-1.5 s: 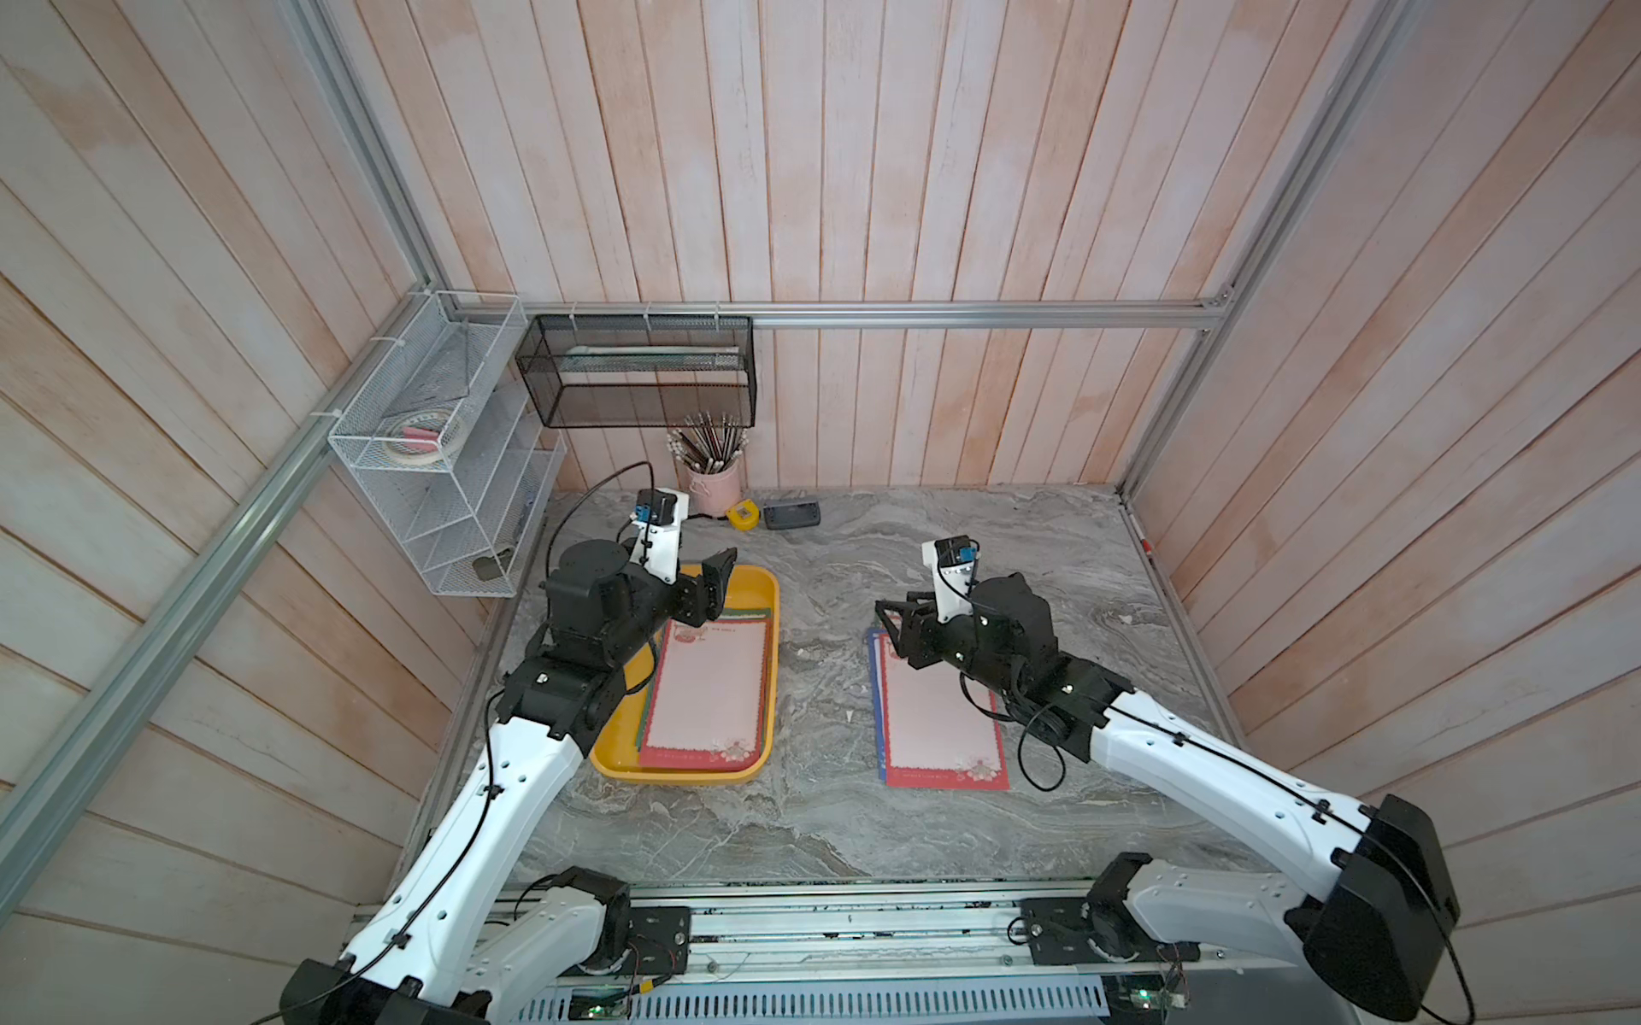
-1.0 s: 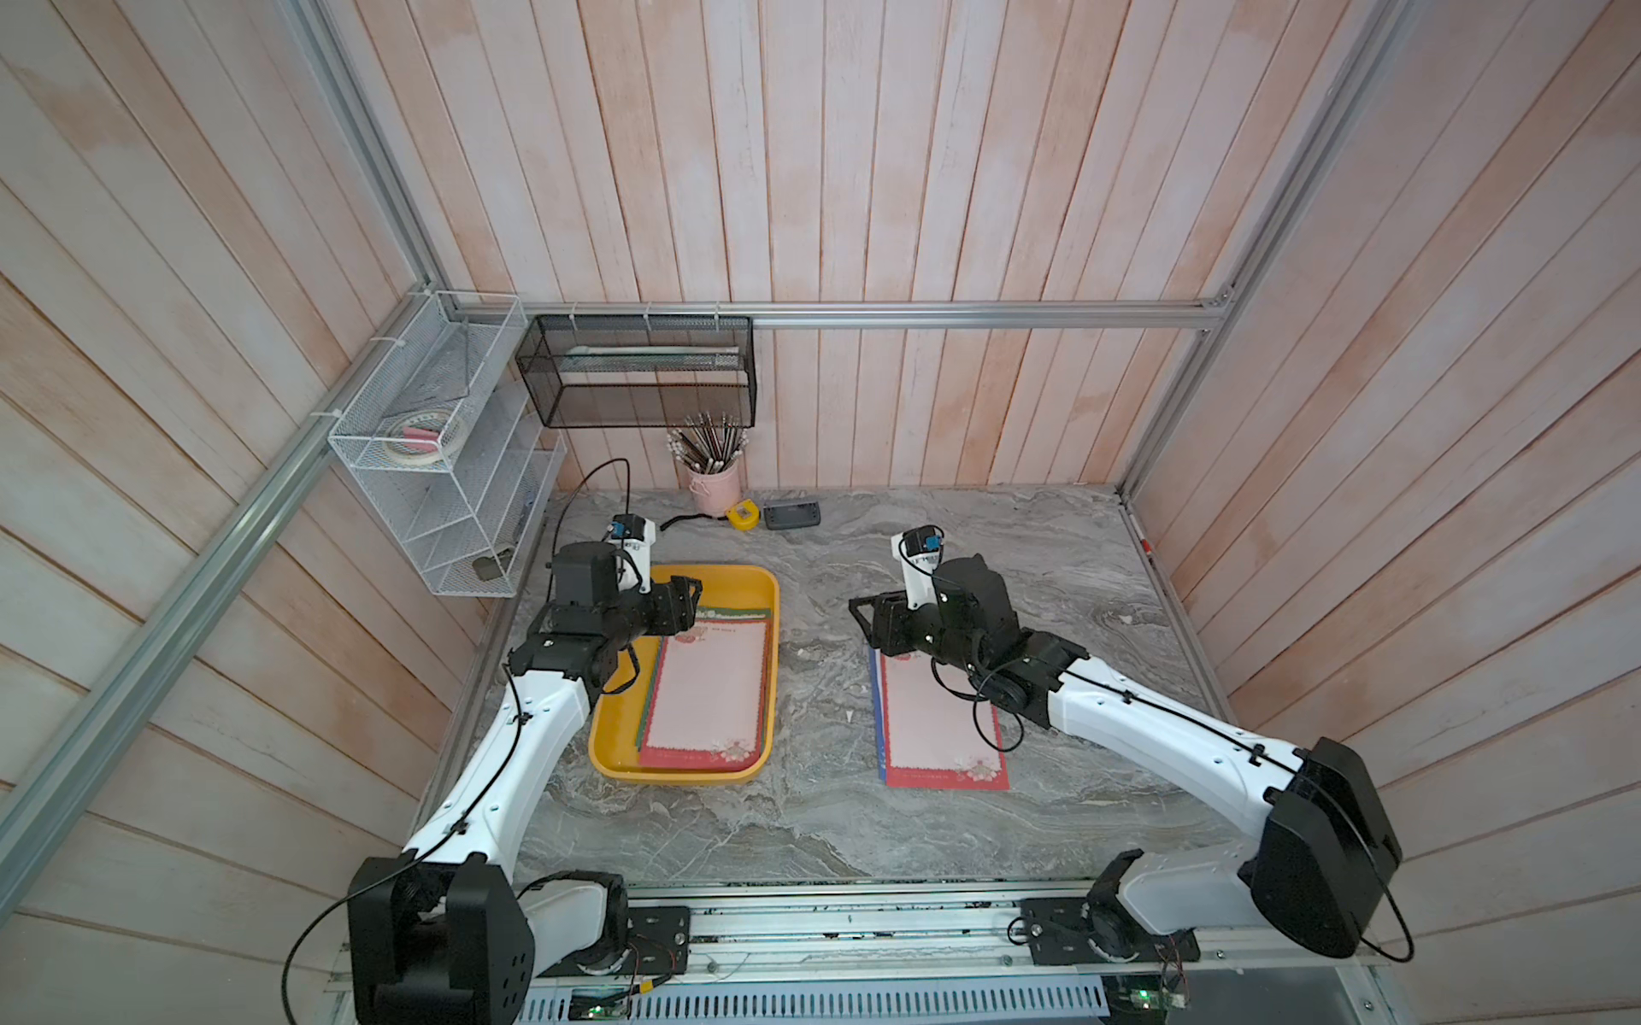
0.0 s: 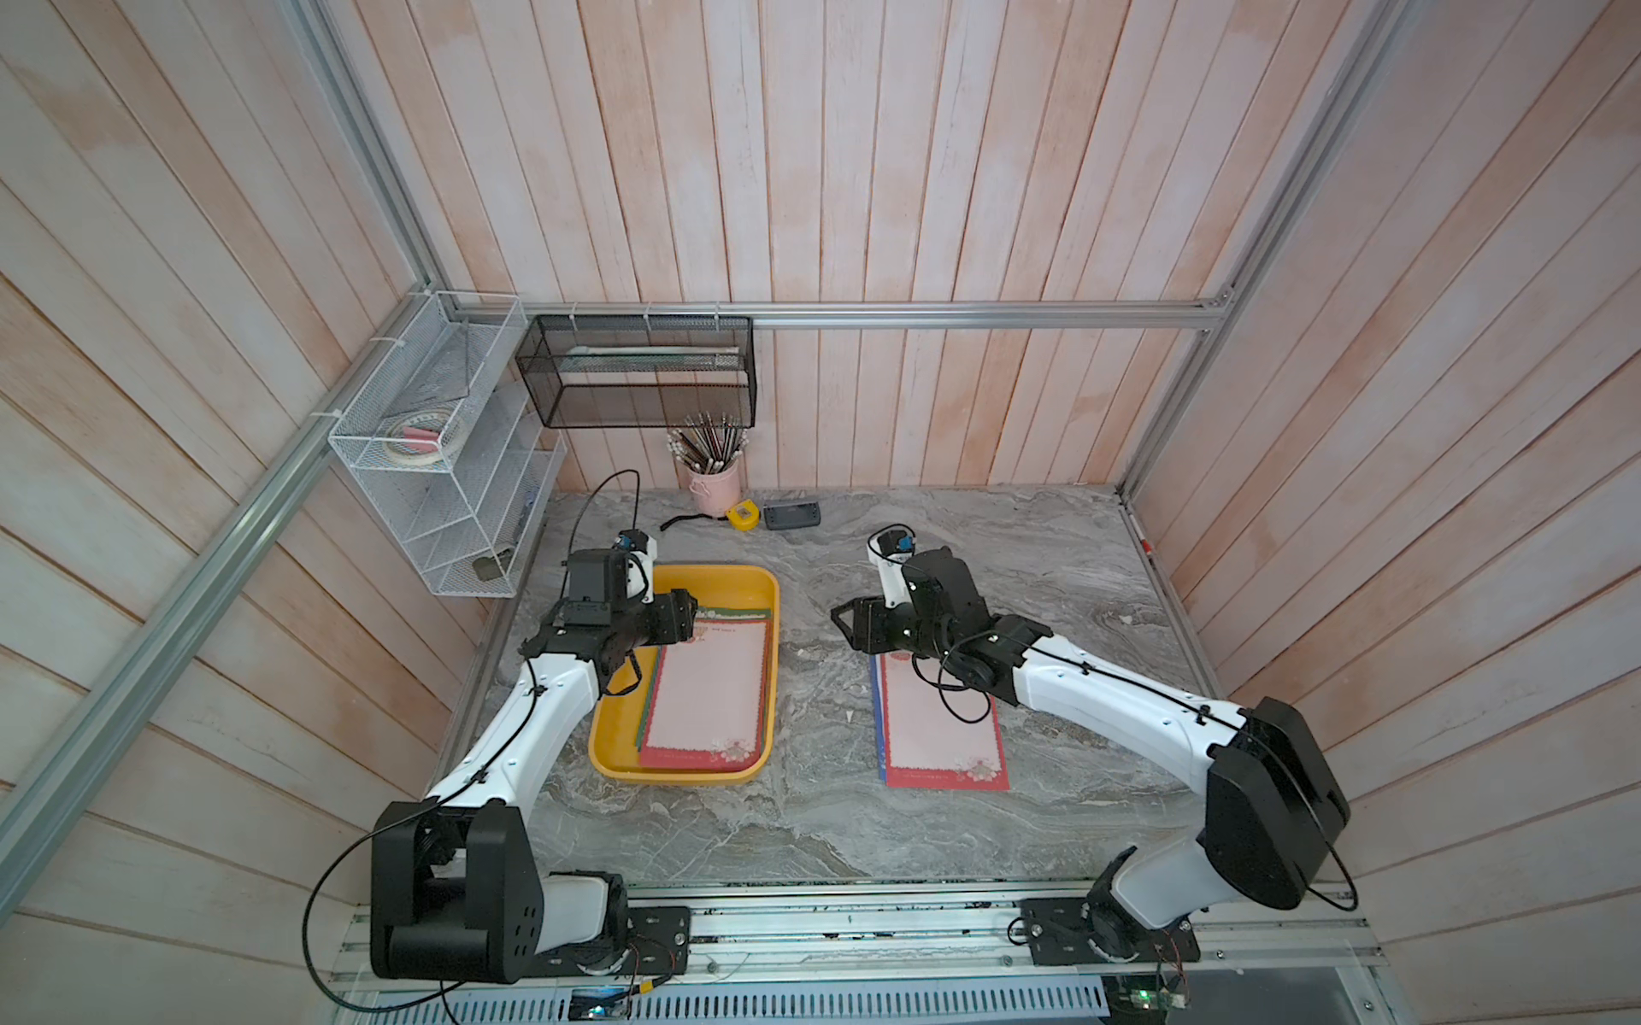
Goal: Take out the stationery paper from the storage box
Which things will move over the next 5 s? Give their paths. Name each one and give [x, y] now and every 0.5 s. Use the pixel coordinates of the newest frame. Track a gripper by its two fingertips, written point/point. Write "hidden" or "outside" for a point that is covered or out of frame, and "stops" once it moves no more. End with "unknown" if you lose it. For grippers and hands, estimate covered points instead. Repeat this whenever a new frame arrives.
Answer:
robot's left gripper: [654, 608]/[696, 605] [658, 631]/[694, 627] [655, 649]/[691, 644] [657, 662]/[692, 657] [658, 665]/[693, 659] [660, 666]/[695, 661] [660, 667]/[694, 662] [656, 667]/[691, 662] [662, 666]/[692, 662] stops
robot's right gripper: [833, 613]/[861, 610] [816, 630]/[841, 629] [779, 657]/[804, 655] [775, 660]/[800, 659] [776, 663]/[801, 662] [775, 663]/[800, 662] [773, 661]/[797, 660] [771, 663]/[796, 663] [770, 664]/[794, 663] [767, 664]/[791, 664] [767, 670]/[780, 672]

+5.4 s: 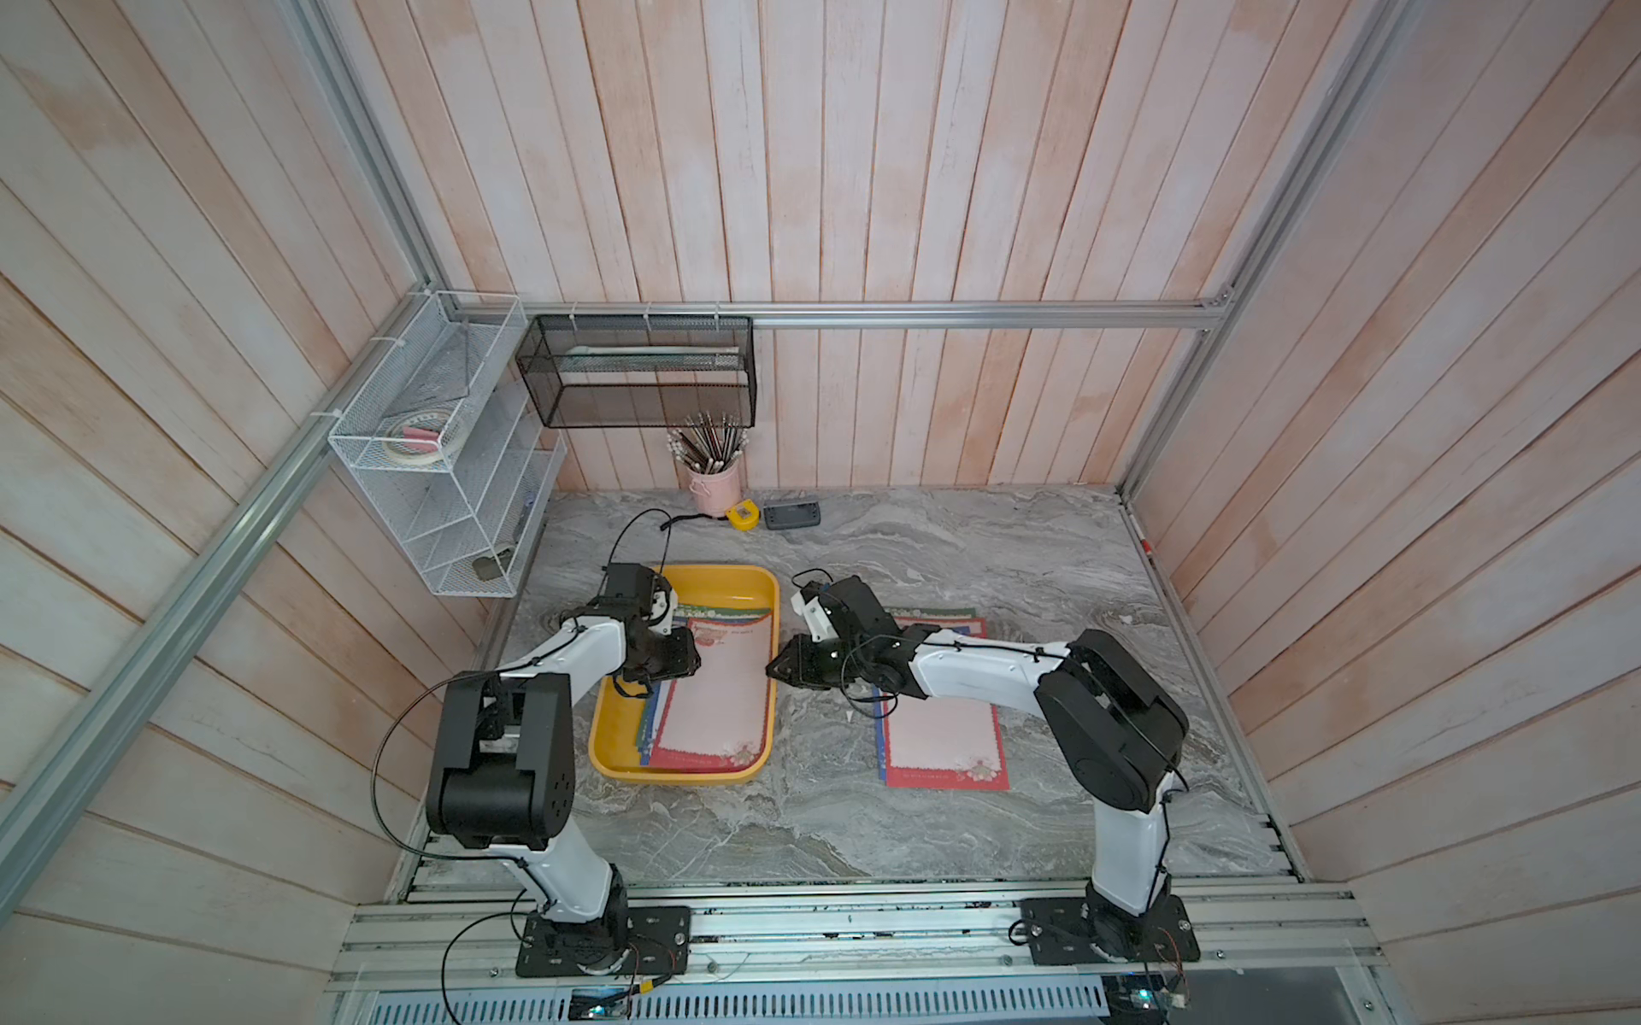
red-bordered pink stationery paper: [715, 689] [720, 689] [721, 689] [721, 689] [724, 689] [728, 690] [731, 692] [731, 692] [731, 691] [730, 680] [725, 649]
robot's left gripper: [676, 668]/[700, 663] [688, 666]/[711, 660] [683, 672]/[712, 664] [686, 668]/[711, 661] [699, 656]/[720, 649] [709, 667]/[728, 659] [711, 673]/[734, 665] [713, 676]/[734, 668] [717, 674]/[731, 669] [722, 669]/[725, 668] [708, 624]/[709, 624]

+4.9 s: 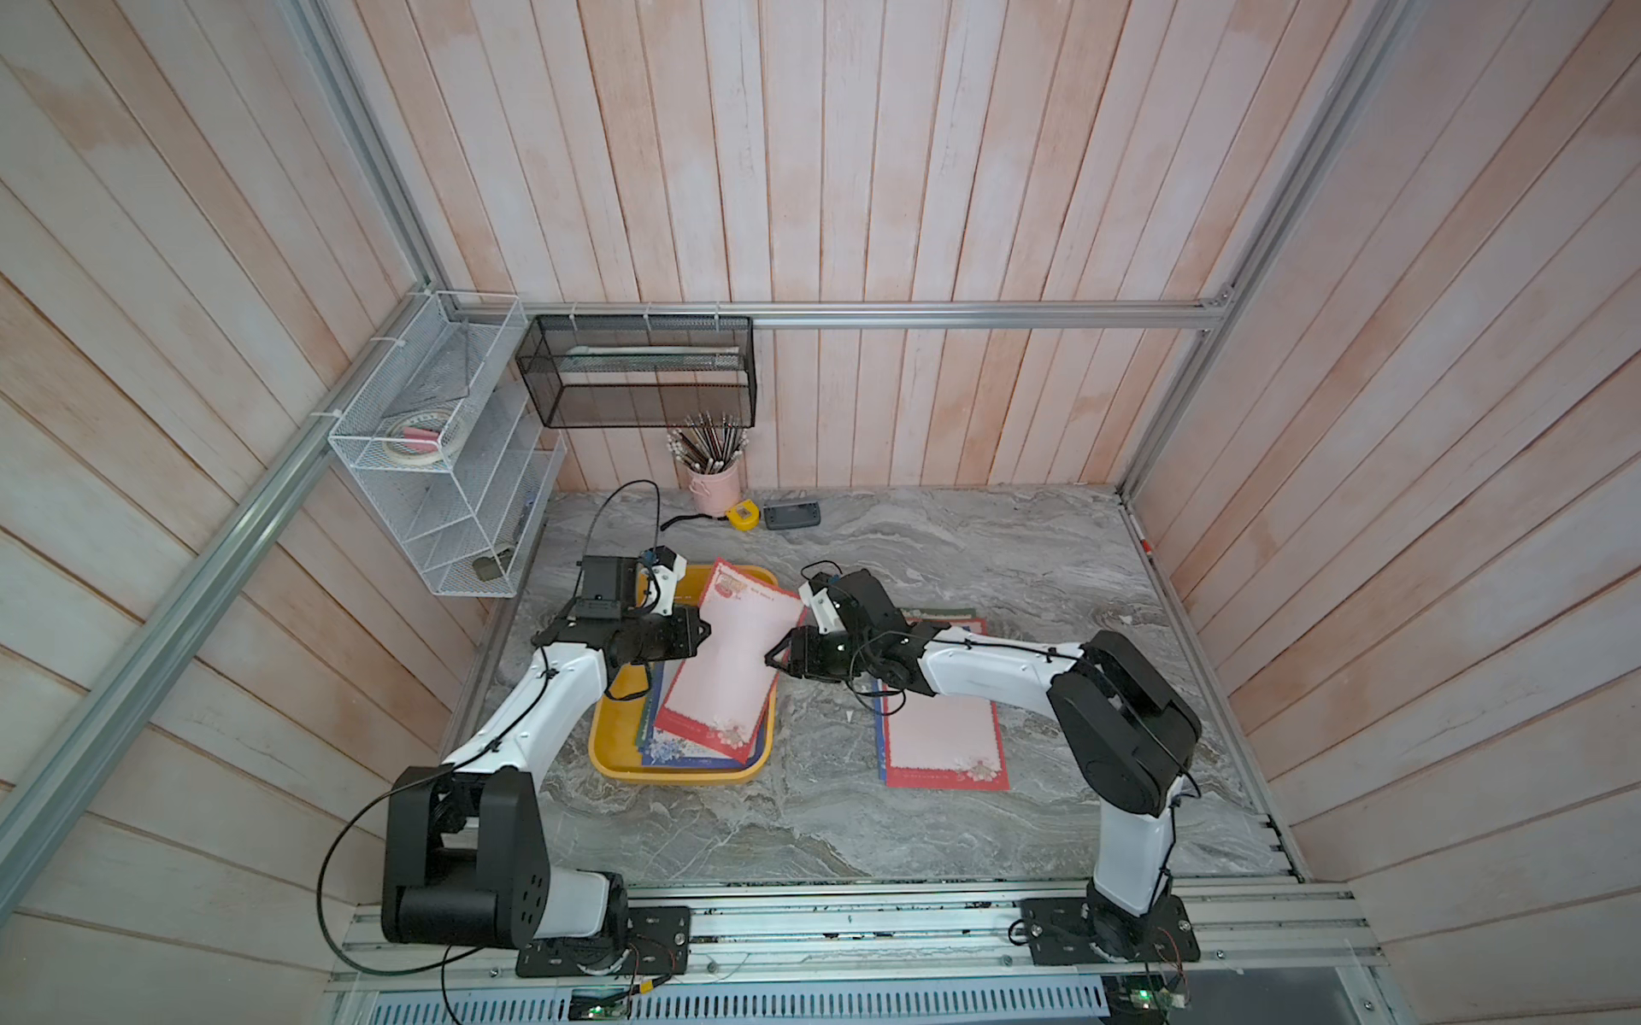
red-bordered pink stationery paper: [728, 661] [705, 569] [738, 471] [768, 572] [772, 609] [771, 613] [779, 623] [779, 623] [783, 627] [802, 623] [840, 600]
robot's left gripper: [709, 631]/[710, 631] [694, 550]/[695, 550] [694, 492]/[695, 493] [708, 582]/[708, 584] [706, 594]/[706, 595] [720, 602]/[720, 603] [724, 603]/[725, 605] [725, 607]/[725, 609] [725, 609]/[725, 610] [728, 614]/[728, 615] [721, 591]/[731, 639]
robot's right gripper: [766, 659]/[787, 663] [785, 589]/[808, 584] [889, 596]/[931, 550] [921, 647]/[966, 571] [901, 655]/[932, 570] [861, 646]/[879, 576] [832, 641]/[839, 604] [838, 623]/[838, 620] [841, 620]/[841, 619] [844, 621]/[844, 620] [856, 620]/[856, 619]

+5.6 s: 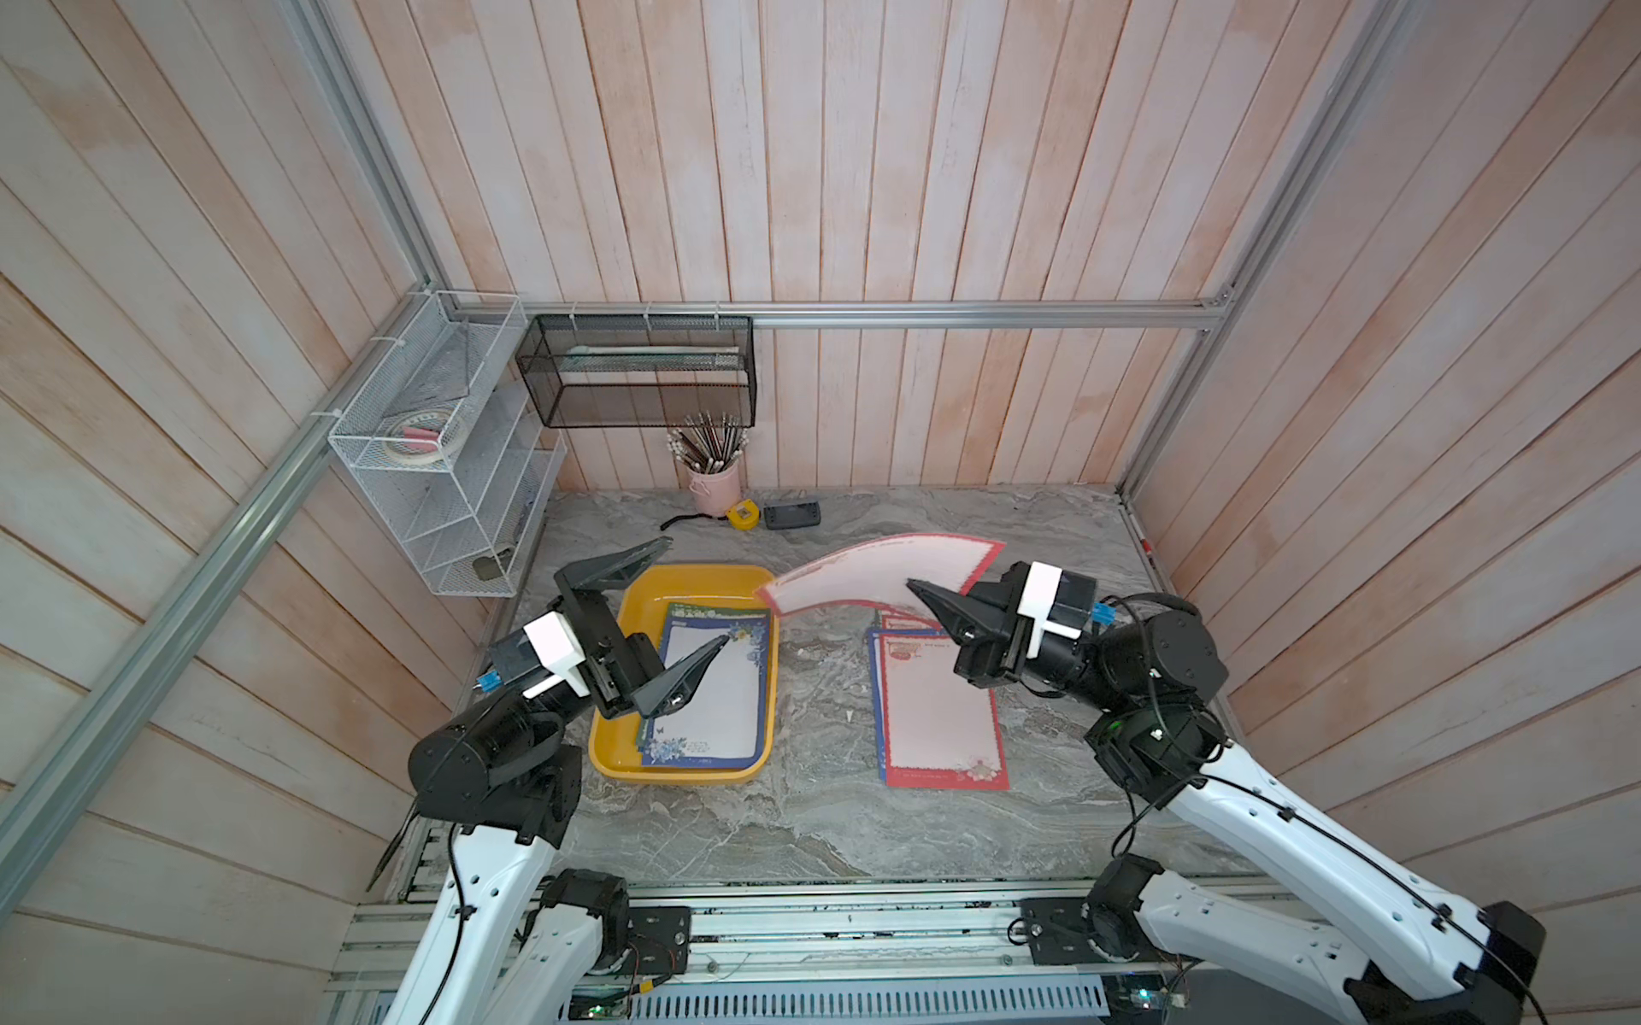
red-bordered pink stationery paper: [885, 571] [918, 591] [952, 611] [965, 640] [949, 682] [945, 701] [944, 712] stops
robot's left gripper: [670, 539]/[724, 630] [672, 524]/[727, 606] [679, 516]/[732, 593] [689, 512]/[739, 583] stops
robot's right gripper: [910, 580]/[910, 580] [1003, 542]/[1003, 542] [1005, 583]/[1005, 583] [981, 656]/[981, 656] [971, 677]/[971, 678] [965, 694]/[965, 694] [973, 702]/[973, 702] [976, 706]/[976, 706] [974, 708]/[976, 710] [974, 702]/[985, 713] [1016, 668]/[1040, 693]

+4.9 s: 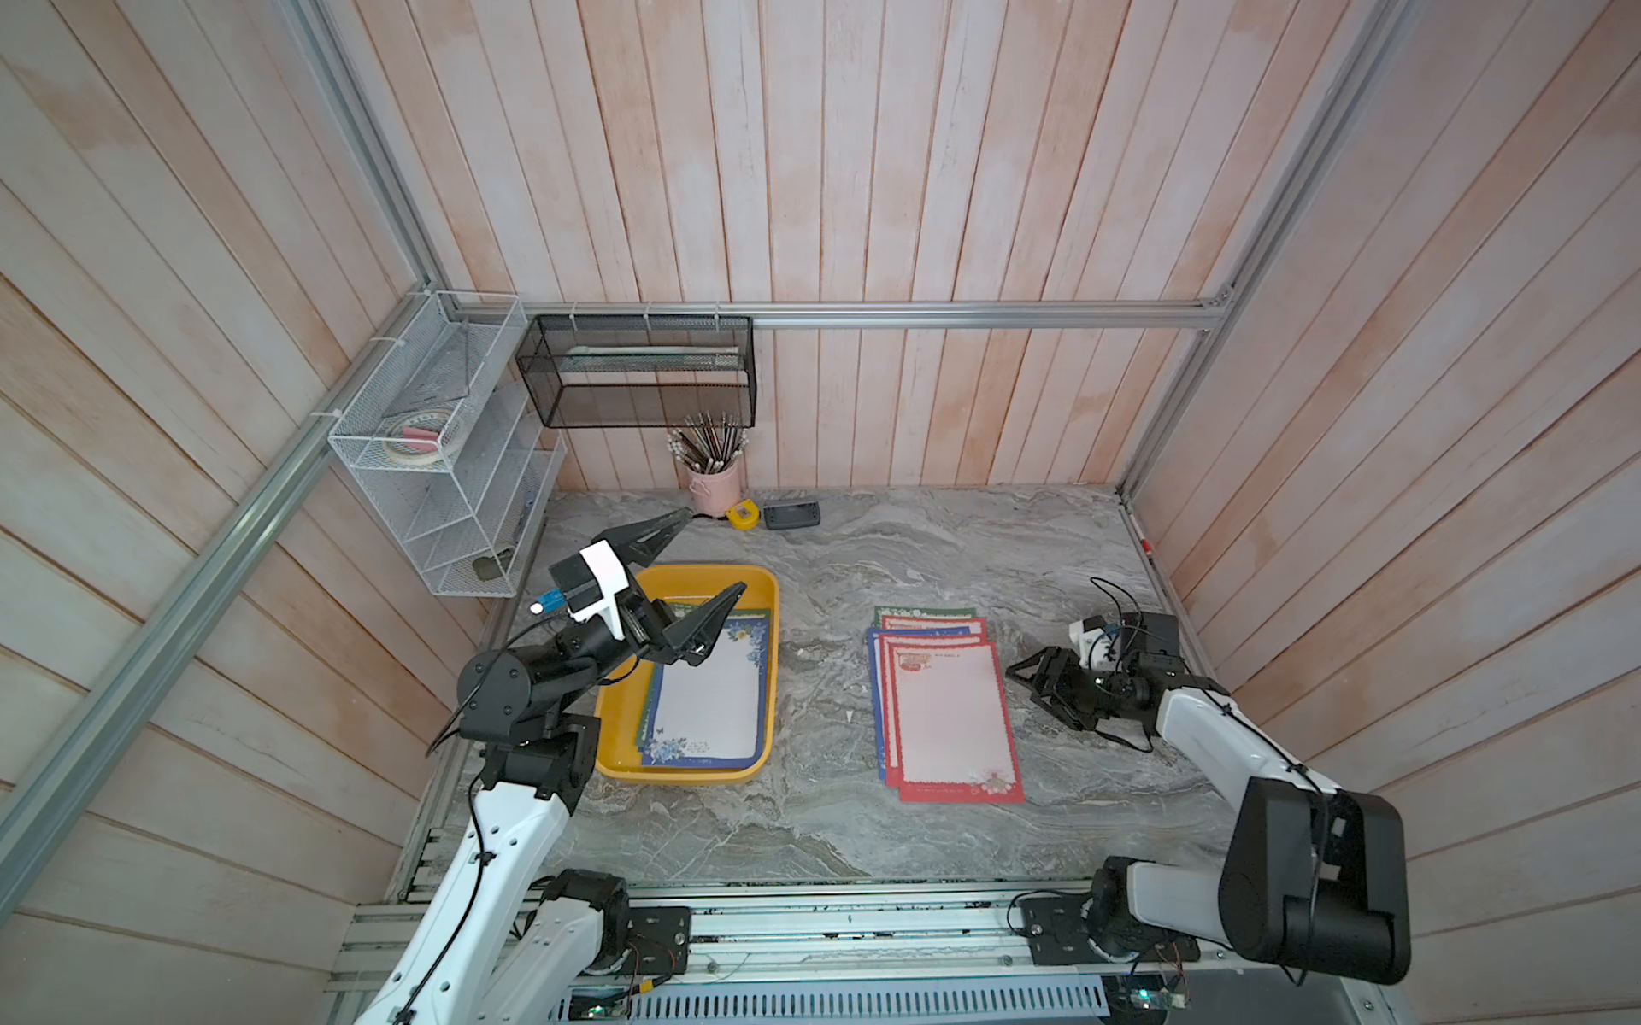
robot's left gripper: [690, 512]/[741, 581] [690, 512]/[741, 581] [688, 512]/[740, 580] [683, 511]/[738, 578] [682, 509]/[738, 575] [681, 508]/[738, 573] [674, 500]/[734, 558] [663, 533]/[722, 563] [658, 567]/[710, 580] [640, 592]/[688, 594] [651, 627]/[690, 624]
robot's right gripper: [1009, 673]/[1031, 697] [1030, 658]/[1056, 682] [1058, 614]/[1088, 638] [997, 569]/[1033, 578] [888, 575]/[922, 554] [849, 621]/[876, 578] [828, 627]/[852, 584] [810, 629]/[834, 596] [790, 627]/[815, 604] [774, 617]/[802, 602] [769, 621]/[797, 611]

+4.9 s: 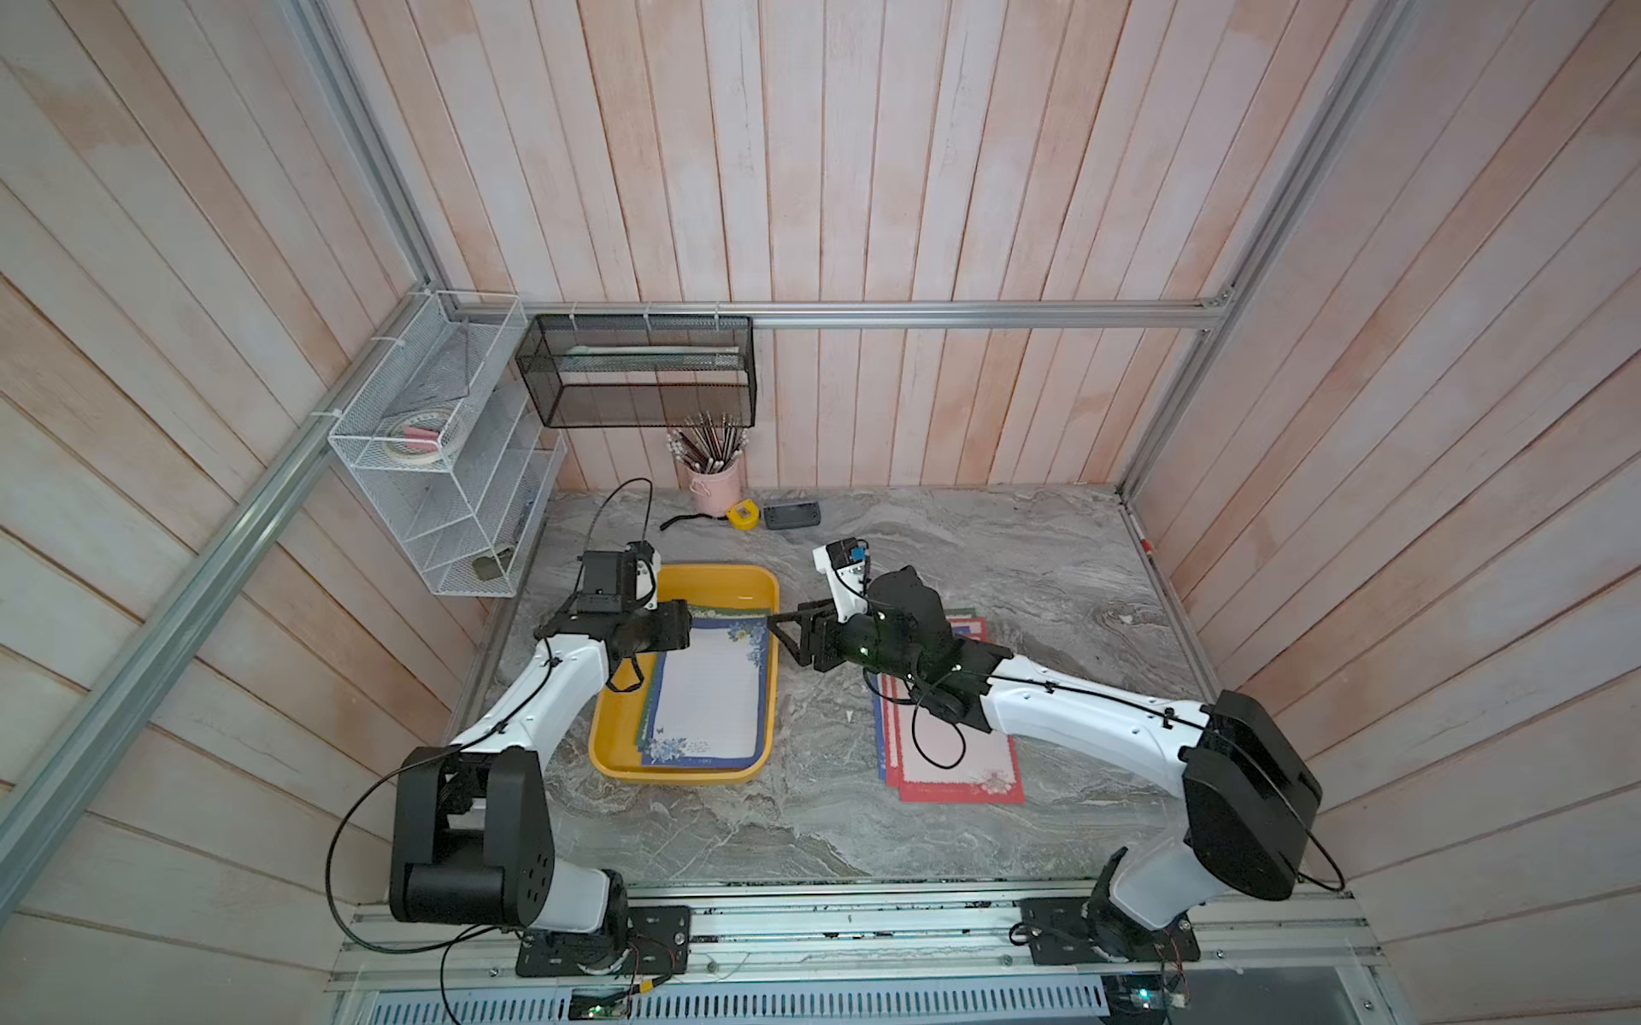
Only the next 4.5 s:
robot's left gripper: [651, 624]/[690, 621] [648, 640]/[687, 637] [649, 652]/[690, 647] [653, 659]/[694, 653] [656, 659]/[690, 653] [657, 664]/[690, 659] stops
robot's right gripper: [769, 621]/[797, 610] [769, 624]/[797, 614] [767, 626]/[795, 617] [762, 624]/[790, 616] [770, 621]/[790, 618] [787, 635]/[805, 638] [784, 637]/[802, 640] [781, 650]/[798, 653] stops

